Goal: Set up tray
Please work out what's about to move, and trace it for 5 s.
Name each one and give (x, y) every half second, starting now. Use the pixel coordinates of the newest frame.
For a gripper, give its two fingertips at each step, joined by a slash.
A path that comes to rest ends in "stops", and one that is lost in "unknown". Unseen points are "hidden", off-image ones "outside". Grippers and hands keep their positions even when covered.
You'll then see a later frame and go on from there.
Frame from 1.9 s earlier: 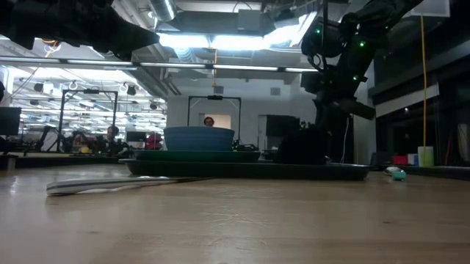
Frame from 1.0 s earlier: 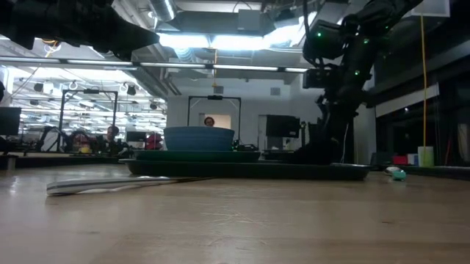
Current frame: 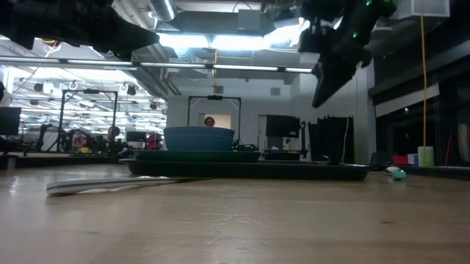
robot's left gripper: (158, 38)/(158, 38) (158, 38)/(158, 38) (139, 58)/(139, 57) (82, 86)/(82, 86) (69, 89)/(68, 84) (36, 108)/(35, 95) outside outside outside outside outside
robot's right gripper: (313, 107)/(313, 107) (308, 81)/(308, 81) (293, 86)/(293, 86) (288, 93)/(287, 93) stops

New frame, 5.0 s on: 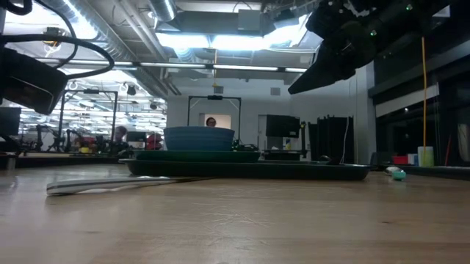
iridescent fork: hidden hidden hidden hidden (185, 113) (217, 96) (231, 83) (235, 75) (236, 67) stops
robot's left gripper: outside outside outside (31, 133)/(31, 133) (126, 88)/(126, 88) (173, 73)/(173, 73) (190, 69)/(190, 69) (197, 61)/(197, 61) stops
robot's right gripper: (288, 91)/(288, 92) (288, 91)/(288, 92) (288, 92)/(288, 92) (288, 92)/(288, 92) (288, 93)/(288, 93) (275, 69)/(275, 68) (269, 39)/(269, 38) (259, 57)/(259, 55) (242, 49)/(245, 40) (223, 62)/(226, 51) (221, 68)/(223, 58)

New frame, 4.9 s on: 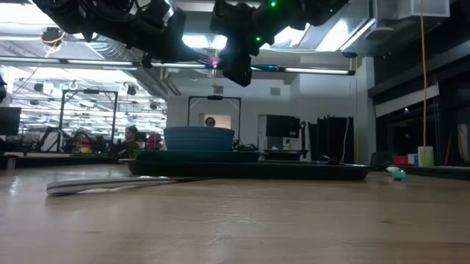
iridescent fork: (236, 65) (236, 65) (236, 65) (236, 65) (236, 65) (237, 62) (248, 67) (262, 75) (276, 82) (282, 86) (288, 89)
robot's left gripper: (198, 58)/(198, 58) (198, 58)/(198, 58) (198, 58)/(198, 58) (198, 57)/(198, 57) (199, 57)/(200, 56) (200, 52)/(204, 47) (181, 32)/(183, 25) (172, 35)/(174, 29) (171, 39)/(173, 34) stops
robot's right gripper: (218, 67)/(220, 57) (225, 69)/(227, 59) (225, 66)/(226, 62) (225, 65)/(225, 64) (225, 65)/(226, 64) (227, 62)/(227, 61) (227, 64)/(228, 63) (250, 75)/(250, 75) (262, 87)/(263, 87) (274, 100)/(275, 100) (274, 95)/(274, 95)

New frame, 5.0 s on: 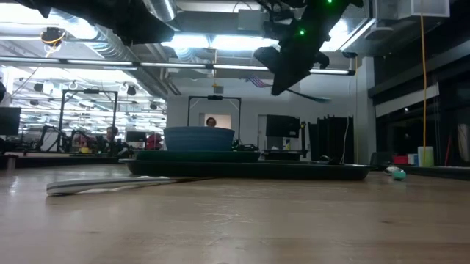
iridescent fork: (288, 89) (291, 93) (297, 110) (297, 132) (295, 146) (296, 155) (296, 159) stops
robot's right gripper: (274, 95)/(274, 95) (278, 100)/(279, 100) (290, 114)/(291, 114) (289, 142)/(290, 142) (293, 152)/(294, 153) (294, 163)/(295, 163) (292, 163)/(293, 163) (292, 163)/(293, 163) stops

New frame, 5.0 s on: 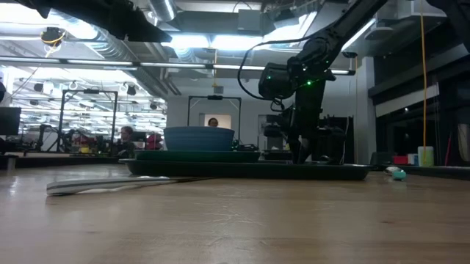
robot's left gripper: (171, 40)/(171, 41) (171, 40)/(171, 41) (171, 40)/(171, 41) (171, 42)/(171, 42) (170, 42)/(170, 43) (174, 33)/(172, 30) (158, 42)/(157, 39) (138, 46)/(137, 45) (129, 47)/(129, 47) (129, 59)/(128, 58) (129, 60)/(128, 60)
robot's right gripper: (293, 165)/(296, 165) (292, 165)/(296, 165) (292, 165)/(296, 165) (291, 157)/(294, 157) (294, 126)/(297, 126) (317, 97)/(318, 97) (339, 111)/(340, 111) (342, 121)/(345, 122) (335, 105)/(338, 106) (369, 117)/(371, 117) (385, 133)/(390, 133)

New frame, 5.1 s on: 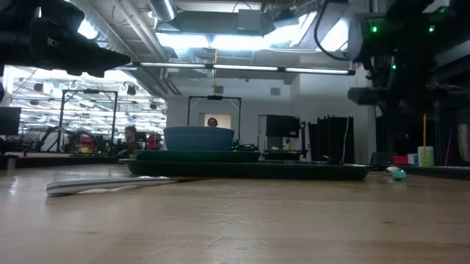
teal-handled spoon: (395, 174) (395, 174) (395, 174) (396, 174) (400, 174) (400, 174) (398, 173) (396, 173) (387, 158) (369, 122) (351, 95)
robot's right gripper: (388, 138)/(395, 138) (395, 151)/(411, 151) (385, 154)/(402, 155) (384, 167)/(399, 167) (388, 179)/(404, 180) (385, 175)/(400, 176) (384, 177)/(396, 177) (387, 177)/(391, 177) (371, 163)/(375, 163) (352, 125)/(355, 125) (332, 93)/(334, 94)

